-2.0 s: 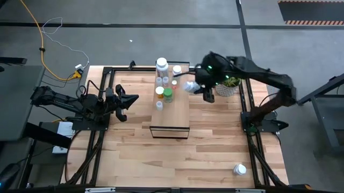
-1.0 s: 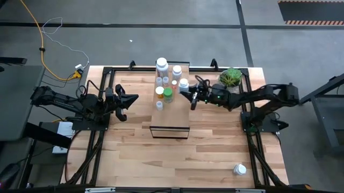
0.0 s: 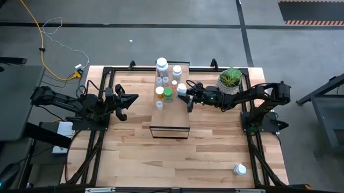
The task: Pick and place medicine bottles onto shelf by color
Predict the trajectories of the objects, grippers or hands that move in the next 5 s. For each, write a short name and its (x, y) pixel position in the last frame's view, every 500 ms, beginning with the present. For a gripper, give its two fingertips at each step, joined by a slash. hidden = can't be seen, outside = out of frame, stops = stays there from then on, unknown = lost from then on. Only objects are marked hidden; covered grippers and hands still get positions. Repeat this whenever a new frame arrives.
robot's right gripper: (178, 96)/(180, 92) (180, 97)/(183, 91) (190, 100)/(193, 93) (194, 103)/(197, 97) (194, 109)/(196, 105) (200, 126)/(201, 121) (214, 162)/(221, 161) (231, 168)/(241, 166) (237, 170)/(246, 167) (237, 169)/(247, 166) (238, 166)/(248, 164)

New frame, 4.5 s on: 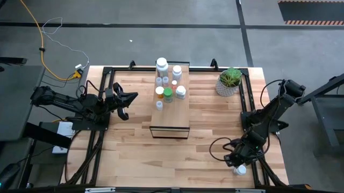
white bottle with blue label: (239, 169) (239, 169) (239, 170) (238, 171) (238, 171) (238, 170) (232, 170) (226, 170) (218, 167) (202, 150) (188, 135)
robot's right gripper: (237, 169)/(247, 166) (238, 166)/(248, 164) (236, 171)/(246, 169) (235, 173)/(245, 172) (235, 174)/(245, 171) (237, 173)/(244, 172) (236, 176)/(243, 174) (235, 179)/(241, 177) (219, 171)/(224, 169) (204, 155)/(208, 153) (194, 136)/(197, 135)

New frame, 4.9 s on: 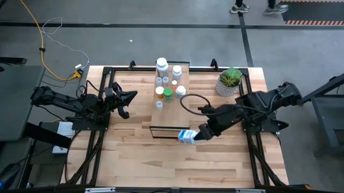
white bottle with blue label: (189, 137) (186, 126) (184, 117) (184, 116) (184, 112) (181, 110) (179, 108) (177, 108) stops
robot's left gripper: (137, 92)/(138, 92) (137, 92)/(138, 92) (139, 93)/(139, 95) (149, 89)/(151, 103) (168, 98)/(168, 113) (176, 102)/(177, 117) (179, 100)/(180, 114) (178, 100)/(179, 112) (178, 104)/(179, 110) (176, 104)/(176, 110) (176, 107)/(176, 113)
robot's right gripper: (195, 139)/(199, 138) (190, 123)/(194, 122) (189, 119)/(193, 118) (189, 119)/(193, 118) (188, 114)/(192, 113) (187, 111)/(192, 110) (183, 112)/(187, 112) (181, 112)/(185, 111) (181, 112)/(185, 112) (189, 104)/(193, 103) (204, 109)/(209, 105)

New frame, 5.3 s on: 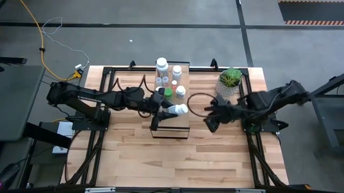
white bottle with blue label: (177, 110) (177, 103) (177, 96) (177, 95) (176, 94) (176, 93) (175, 95) (175, 94) (175, 91) stops
robot's left gripper: (179, 109)/(178, 115) (179, 104)/(178, 109) (179, 98)/(179, 103) (179, 95)/(179, 99) (177, 86)/(178, 89) (178, 90)/(178, 95) (178, 91)/(178, 95) (178, 91)/(178, 96) (178, 89)/(178, 93) stops
robot's right gripper: (204, 120)/(208, 115) (196, 95)/(197, 92) (185, 84)/(185, 84) (176, 93)/(176, 93) (170, 104)/(170, 104) (189, 81)/(189, 81) (176, 92)/(176, 92) (186, 89)/(186, 89) (188, 95)/(189, 91) (177, 89)/(178, 83) (177, 88)/(177, 81)

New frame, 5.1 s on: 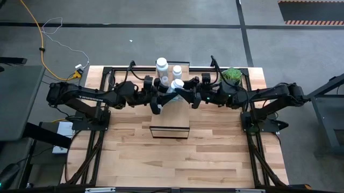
white bottle with blue label: (175, 90) (176, 90) (177, 91) (188, 91) (189, 96) (187, 103) (183, 107) (178, 106) stops
robot's left gripper: (177, 87)/(178, 92) (179, 88)/(179, 92) (179, 88)/(179, 94) (173, 86)/(170, 94) (147, 82)/(145, 92) (142, 88)/(139, 95) (141, 86)/(139, 94) stops
robot's right gripper: (175, 89)/(176, 82) (174, 87)/(174, 83) (175, 87)/(175, 83) (185, 86)/(185, 82) (186, 103)/(187, 99) (187, 107)/(187, 104) (177, 109)/(179, 103) (172, 106)/(174, 100) (172, 105)/(174, 99) (171, 109)/(173, 101) (171, 109)/(174, 101)

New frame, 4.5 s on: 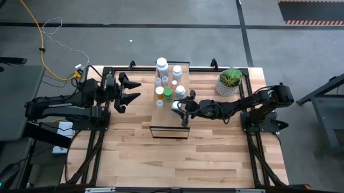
robot's left gripper: (141, 84)/(141, 93) (141, 84)/(141, 93) (141, 84)/(141, 93) (141, 84)/(141, 92) (141, 84)/(140, 92) (141, 84)/(140, 92) (141, 89)/(141, 90) (139, 99)/(139, 99) (137, 105)/(137, 105) (136, 110)/(136, 110) (137, 112)/(137, 112)
robot's right gripper: (171, 109)/(173, 101) (171, 109)/(174, 101) (171, 108)/(175, 100) (171, 110)/(176, 98) (175, 107)/(180, 94) (187, 112)/(187, 100) (193, 111)/(191, 100) (192, 107)/(191, 99) (198, 98)/(198, 97) (204, 95)/(204, 95) (203, 96)/(203, 96)

